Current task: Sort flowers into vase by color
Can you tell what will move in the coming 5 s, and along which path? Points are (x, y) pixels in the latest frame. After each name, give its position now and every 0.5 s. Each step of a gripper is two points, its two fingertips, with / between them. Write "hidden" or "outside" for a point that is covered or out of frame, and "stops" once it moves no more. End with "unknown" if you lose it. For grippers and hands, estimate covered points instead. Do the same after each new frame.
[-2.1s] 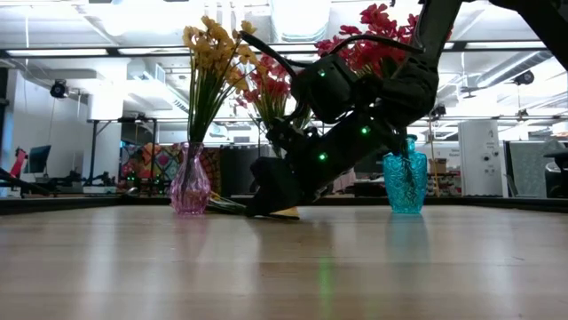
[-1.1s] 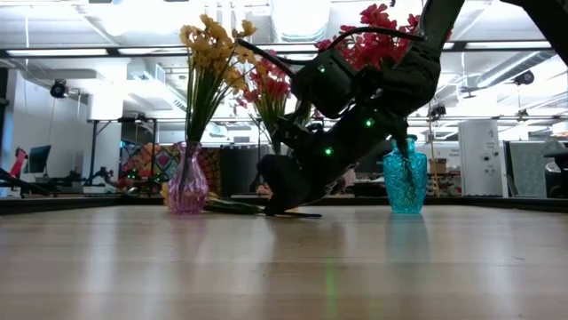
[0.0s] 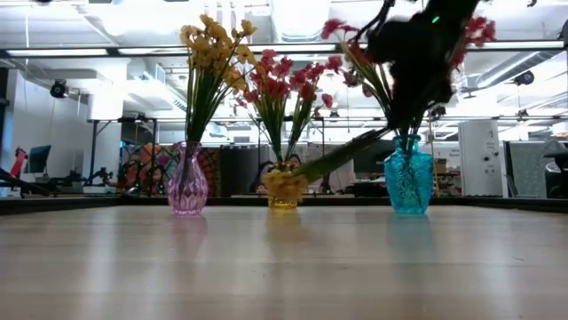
yellow flower bunch: (327, 164) (300, 117) hidden hidden hidden hidden hidden (152, 12) (133, 37) (146, 38) (158, 42)
robot's left gripper: outside (117, 46)/(103, 15) outside outside outside outside outside outside (158, 53)/(158, 53) (171, 48)/(172, 47) (185, 52)/(185, 52)
robot's right gripper: (387, 129)/(387, 129) (395, 86)/(395, 86) outside outside outside outside outside outside outside stops

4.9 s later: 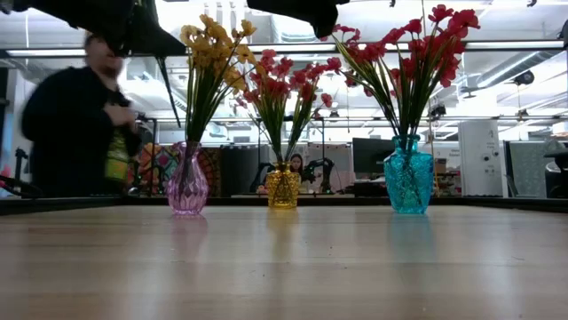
yellow flower bunch: (156, 41) (164, 49) (169, 58) (171, 67) (173, 77) (175, 86) (174, 92) stops
robot's left gripper: (182, 51)/(182, 51) (192, 60)/(192, 60) (196, 71)/(196, 71) (195, 74)/(195, 74) (190, 83)/(191, 81) (180, 97)/(182, 95) (147, 90)/(144, 85) (110, 29)/(94, 6) outside outside outside
robot's right gripper: outside outside outside outside outside outside outside/(250, 1) outside outside outside outside

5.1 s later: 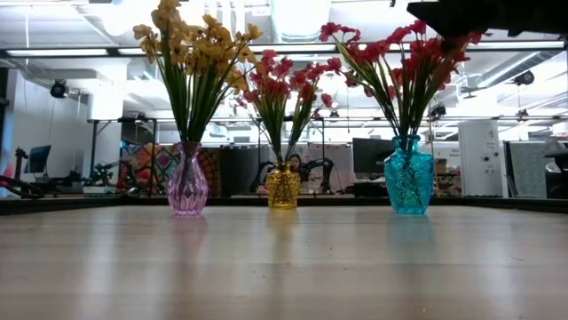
robot's left gripper: outside outside outside (36, 27)/(36, 27) (54, 46)/(54, 46) (54, 58)/(54, 58) (55, 67)/(55, 67) stops
robot's right gripper: outside/(407, 3) outside outside outside/(450, 15) (465, 17)/(449, 32) stops

